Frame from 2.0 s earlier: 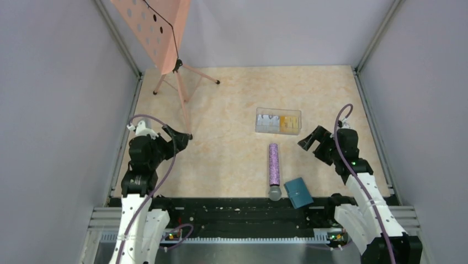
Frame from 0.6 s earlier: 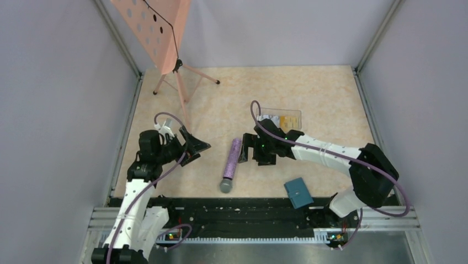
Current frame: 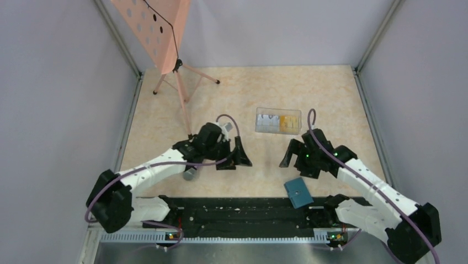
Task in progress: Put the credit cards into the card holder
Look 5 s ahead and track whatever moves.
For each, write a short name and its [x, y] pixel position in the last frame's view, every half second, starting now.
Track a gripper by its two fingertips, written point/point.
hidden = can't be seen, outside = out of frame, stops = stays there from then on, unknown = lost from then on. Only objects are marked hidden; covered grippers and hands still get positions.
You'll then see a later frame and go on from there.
purple glitter microphone: [197, 155] [187, 149] [188, 149] stops
blue card holder: [298, 193] [298, 193] [289, 190] [273, 177] [272, 175] [275, 176] [274, 173] [273, 172] [272, 174] stops
robot's left gripper: [236, 168]/[251, 165] [270, 195]/[286, 195] [270, 196]/[282, 194] [252, 187]/[265, 183] [249, 176]/[264, 173] [266, 172]/[273, 171] [259, 180]/[266, 178] [252, 175]/[266, 173] [260, 176]/[272, 177] [262, 177]/[267, 177] [234, 183]/[247, 183]
robot's right gripper: [281, 165]/[300, 173] [291, 184]/[311, 194] [278, 187]/[294, 198] [264, 177]/[277, 184] [276, 180]/[290, 189] [272, 174]/[282, 183] [277, 175]/[277, 175] [277, 173]/[277, 173] [275, 180]/[276, 180] stops

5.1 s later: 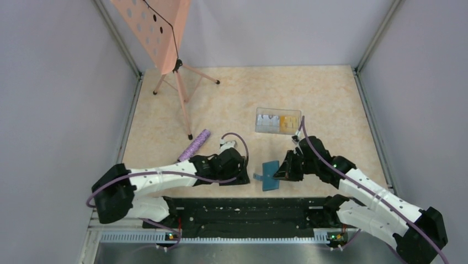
blue card holder: [271, 176] [269, 176] [267, 177] [262, 174] [244, 166] [248, 182] [248, 192] [245, 189] [250, 185] [262, 178] [262, 184]
robot's left gripper: [235, 182]/[249, 181] [246, 180]/[255, 179] [251, 176]/[256, 176] [251, 172]/[251, 172] [246, 155]/[246, 155] [238, 172]/[238, 172] [243, 170]/[243, 170] [245, 166]/[245, 166] [241, 158]/[247, 165] [225, 167]/[237, 171] [234, 184]/[243, 184]
robot's right gripper: [274, 177]/[274, 177] [272, 176]/[272, 176] [271, 177]/[271, 177] [266, 173]/[279, 178] [266, 159]/[279, 156] [260, 158]/[267, 146] [244, 184]/[247, 169] [237, 189]/[246, 176] [248, 171]/[248, 171] [262, 167]/[262, 167] [258, 174]/[258, 174]

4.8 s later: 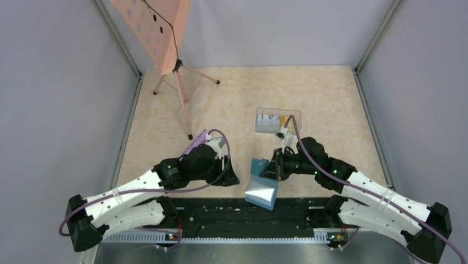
blue card holder: [262, 184] [261, 184] [261, 183] [261, 182] [261, 182] [259, 183] [256, 184] [251, 183] [248, 188] [251, 198] [251, 200]
robot's left gripper: [228, 180]/[239, 181] [239, 183]/[246, 183] [234, 186]/[241, 187] [238, 189]/[244, 190] [243, 180]/[250, 182] [242, 177]/[251, 179] [251, 178]/[255, 181] [253, 180]/[253, 180] [244, 186]/[244, 186] [250, 195]/[250, 195] [250, 197]/[250, 197]
robot's right gripper: [259, 174]/[259, 174] [258, 174]/[258, 174] [258, 173]/[258, 172] [258, 171]/[259, 171] [258, 171]/[258, 171] [256, 172]/[256, 172] [253, 172]/[253, 172] [251, 172]/[256, 171] [256, 173]/[268, 166] [251, 190]/[264, 179] [251, 189]/[251, 188]

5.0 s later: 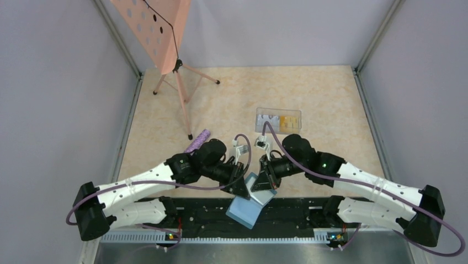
blue card holder: [251, 201] [260, 183] [262, 180] [268, 181] [270, 183] stops
robot's left gripper: [249, 197]/[250, 197] [241, 192]/[246, 193] [228, 179]/[236, 180] [233, 180]/[242, 181] [235, 181]/[243, 182] [243, 187]/[250, 187] [250, 192]/[257, 192] [256, 189]/[264, 189] [254, 189]/[261, 190] [252, 191]/[259, 192] [249, 191]/[257, 192]
robot's right gripper: [251, 189]/[251, 189] [259, 173]/[260, 173] [269, 171]/[269, 172] [275, 176]/[279, 179] [276, 162]/[293, 169] [276, 173]/[277, 173] [283, 186]/[283, 186] [276, 176]/[284, 177] [284, 138]/[299, 142] [296, 122]/[303, 123] [296, 126]/[297, 126]

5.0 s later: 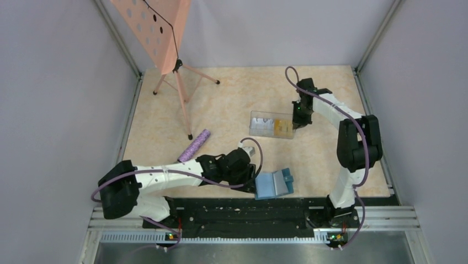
clear plastic card box: [272, 125] [241, 151] [235, 155] [231, 158] [229, 158] stops
gold credit card: [283, 128] [252, 151] [245, 154] [242, 157] stops
robot's left gripper: [248, 190]/[256, 191] [242, 174]/[251, 175] [230, 158]/[238, 157] [230, 163]/[238, 162] [236, 159]/[243, 158] [237, 161]/[240, 161] [237, 160]/[237, 160] [234, 161]/[236, 161] [237, 161]/[237, 161] [241, 160]/[241, 160] [234, 163]/[239, 163]
robot's right gripper: [293, 128]/[294, 128] [263, 150]/[264, 150] [249, 151]/[259, 152] [245, 156]/[254, 158] [245, 157]/[253, 158] [248, 160]/[251, 161] stops

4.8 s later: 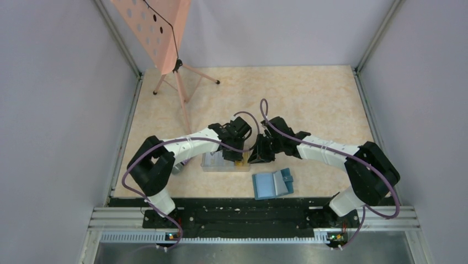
gold credit card: [241, 158] [241, 158] [241, 158] [242, 159] [243, 159] [243, 159] [242, 158] [237, 138] [233, 154] [241, 162] [245, 165]
robot's left gripper: [235, 160]/[239, 161] [237, 163]/[237, 163] [237, 162]/[237, 162] [240, 159]/[242, 159] [240, 161]/[242, 161] [247, 159]/[249, 158] [247, 164]/[247, 164] [237, 148]/[237, 148] [230, 161]/[230, 161] [243, 170]/[243, 170] [246, 170]/[246, 170]
robot's right gripper: [248, 161]/[250, 162] [248, 162]/[250, 162] [248, 162]/[250, 162] [249, 162]/[250, 163] [250, 163]/[252, 164] [250, 163]/[252, 164] [250, 163]/[251, 163] [250, 160]/[250, 160] [246, 151]/[255, 154] [251, 161]/[254, 162] [247, 162]/[247, 162]

